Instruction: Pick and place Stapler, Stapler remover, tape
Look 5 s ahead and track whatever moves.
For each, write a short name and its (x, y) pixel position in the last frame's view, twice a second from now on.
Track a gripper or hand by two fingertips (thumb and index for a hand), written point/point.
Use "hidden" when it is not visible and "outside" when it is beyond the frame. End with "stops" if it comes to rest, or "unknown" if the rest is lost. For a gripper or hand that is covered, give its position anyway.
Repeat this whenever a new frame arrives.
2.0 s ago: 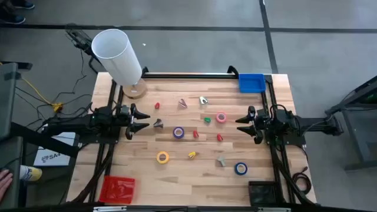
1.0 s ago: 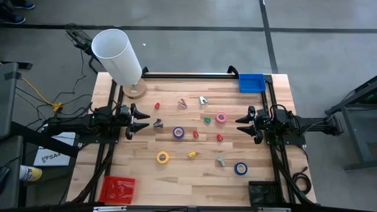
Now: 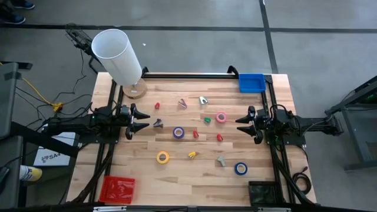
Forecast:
robot's right gripper: (236, 128)/(235, 122) (236, 128)/(235, 122) (236, 128)/(235, 122) (236, 128)/(235, 122) (237, 128)/(235, 122) (241, 134)/(238, 130) (239, 132)/(240, 130) (237, 139)/(239, 137) (238, 146)/(241, 143) (240, 153)/(244, 150) (246, 149)/(251, 145)

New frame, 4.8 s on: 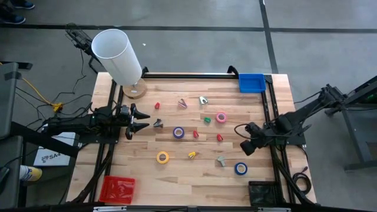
robot's right gripper: (243, 149)/(247, 146) (248, 150)/(253, 147) (249, 155)/(255, 152) (245, 162)/(250, 159) (243, 169)/(248, 165) (242, 170)/(247, 166) (245, 168)/(246, 167) (246, 158)/(247, 157) (245, 136)/(246, 136) (242, 115)/(243, 115) (242, 96)/(244, 96)

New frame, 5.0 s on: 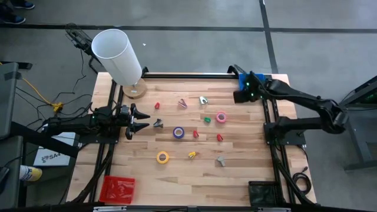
blue tape roll: hidden hidden (249, 78) (252, 78) (255, 79) (257, 80) (257, 80) (255, 82) (252, 85) stops
hand on the right: outside (259, 211)/(273, 210) (243, 196)/(253, 188) (245, 187)/(254, 180) (247, 182)/(256, 176) (249, 180)/(257, 174) (248, 180)/(257, 175) (248, 180)/(256, 175) (245, 180)/(253, 174) (243, 182)/(250, 174) (245, 197)/(251, 187)
robot's right gripper: (242, 96)/(244, 96) (251, 78)/(252, 78) (255, 76)/(256, 76) (259, 76)/(260, 75) (265, 77)/(266, 77) (265, 79)/(267, 78) (264, 80)/(269, 77) (263, 81)/(268, 78) (260, 82)/(265, 80) (249, 74)/(255, 71) (242, 77)/(247, 74)

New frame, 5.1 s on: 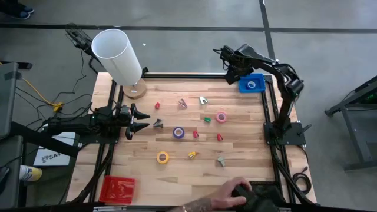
pink tape roll: (221, 117) (221, 117) (221, 117) (221, 117) (221, 117) (221, 117) (222, 118) (224, 116) hidden hidden (250, 82)
hand on the right: (246, 200)/(251, 190) (250, 211)/(260, 211) outside outside outside outside outside outside outside outside (247, 196)/(253, 185)
robot's right gripper: (242, 78)/(247, 75) (239, 88)/(243, 84) (231, 105)/(235, 101) (227, 113)/(231, 109) (224, 113)/(228, 109) (223, 115)/(227, 111) (224, 118)/(228, 114) (228, 112)/(229, 112) (243, 93)/(244, 92) (253, 84)/(254, 83) (255, 79)/(256, 79)

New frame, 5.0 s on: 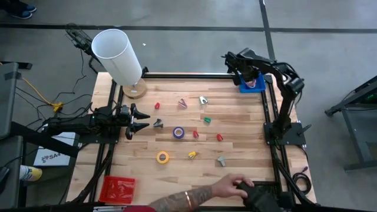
hand on the right: (247, 196)/(253, 185) (246, 193)/(252, 183) (246, 190)/(251, 180) (244, 190)/(250, 179) (240, 201)/(246, 188) (234, 208)/(240, 196) (230, 211)/(237, 204) (231, 211)/(239, 210) outside outside outside
robot's right gripper: (255, 79)/(256, 79) (253, 81)/(254, 80) (251, 82)/(254, 81) (250, 78)/(253, 77) (241, 76)/(244, 75) (228, 78)/(233, 76) (222, 83)/(228, 79) (224, 90)/(230, 87) (228, 106)/(233, 102) (225, 125)/(230, 121) (227, 143)/(233, 140)

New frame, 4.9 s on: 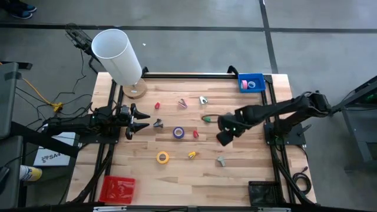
robot's right gripper: (226, 139)/(232, 136) (225, 157)/(231, 153) (221, 163)/(227, 159) (219, 164)/(225, 160) (219, 163)/(224, 160) (221, 162)/(222, 161) (229, 167)/(230, 166) (256, 181)/(257, 180) (269, 192)/(269, 191) (264, 192)/(264, 191) (262, 191)/(262, 189)

